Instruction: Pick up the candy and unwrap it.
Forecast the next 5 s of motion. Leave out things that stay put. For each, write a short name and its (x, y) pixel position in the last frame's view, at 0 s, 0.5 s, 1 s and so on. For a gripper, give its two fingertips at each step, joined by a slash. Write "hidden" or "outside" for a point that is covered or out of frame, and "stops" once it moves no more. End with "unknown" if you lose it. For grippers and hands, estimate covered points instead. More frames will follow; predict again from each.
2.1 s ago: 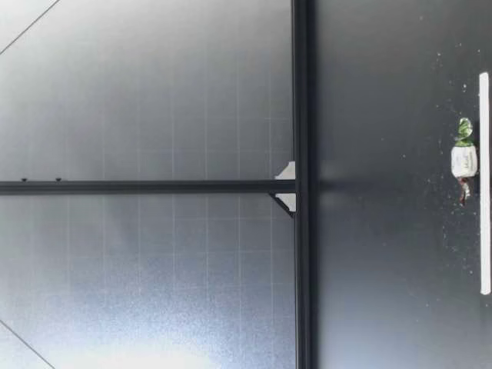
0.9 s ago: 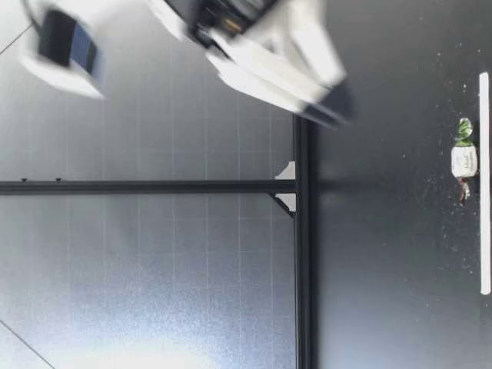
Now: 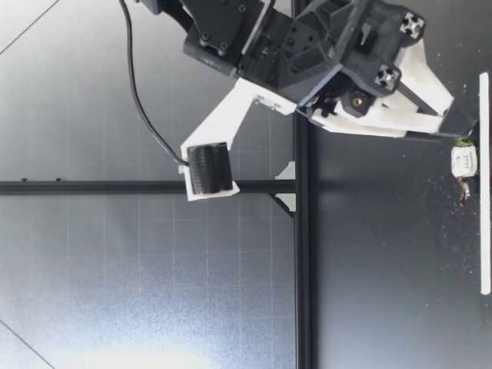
green, white and brown candy wrapper: (464, 161) (464, 161) (460, 148) (347, 180) (234, 211) (220, 223) (204, 232) (186, 225) (173, 219) (175, 216) (177, 213)
robot's left gripper: outside outside outside outside (176, 281)/(192, 303) (179, 261)/(195, 279) (188, 255)/(191, 257) (181, 281)/(181, 281) (175, 271)/(175, 271) (172, 247)/(172, 247) (172, 258)/(172, 258)
robot's right gripper: (452, 130)/(414, 132) (465, 130)/(434, 131) (443, 119)/(443, 119) (300, 143)/(299, 143) (237, 175)/(237, 175) (213, 194)/(214, 194) (212, 196)/(212, 196) (199, 180)/(199, 180) (173, 173)/(173, 172) (190, 175)/(190, 175) (184, 153)/(184, 153)

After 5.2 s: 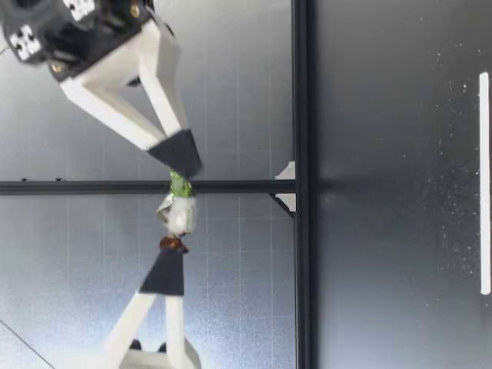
green, white and brown candy wrapper: (178, 212) (182, 219) (186, 226) (190, 232) (190, 233) (193, 234) (196, 230) (208, 225) (216, 224) (204, 207) (210, 204)
white oval candy: hidden hidden hidden hidden hidden (193, 242) (197, 238) (209, 232) (224, 230) hidden hidden
robot's left gripper: (168, 250)/(168, 250) (170, 246)/(170, 246) (171, 268)/(171, 268) (164, 270)/(164, 270) (164, 270)/(164, 270) (164, 270)/(164, 270) (181, 269)/(189, 281) (195, 233)/(201, 242) (229, 224)/(238, 221) (230, 240)/(240, 242) (196, 250)/(197, 252)
robot's right gripper: (187, 167)/(187, 167) (184, 178)/(186, 176) (138, 180)/(164, 172) (125, 217)/(154, 203) (157, 229)/(180, 212) (175, 215)/(176, 215) (174, 214)/(174, 214) (190, 211)/(190, 211) (196, 209)/(196, 209) (185, 190)/(185, 190) (194, 185)/(194, 185)

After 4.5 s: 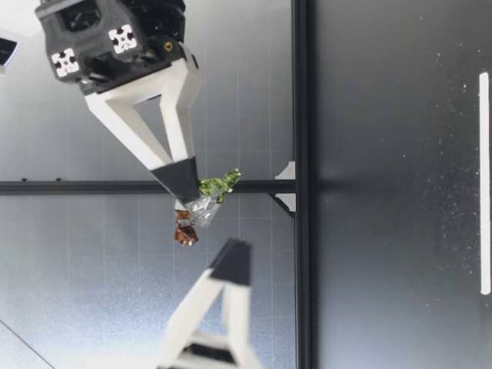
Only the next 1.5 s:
green, white and brown candy wrapper: (204, 207) (210, 204) (220, 190) (225, 167)
robot's left gripper: (230, 240)/(240, 242) (196, 250)/(197, 252) (193, 252)/(194, 253) (183, 260)/(184, 261)
robot's right gripper: (185, 190)/(185, 190) (194, 185)/(194, 185) (192, 186)/(202, 176) (192, 150)/(202, 146)

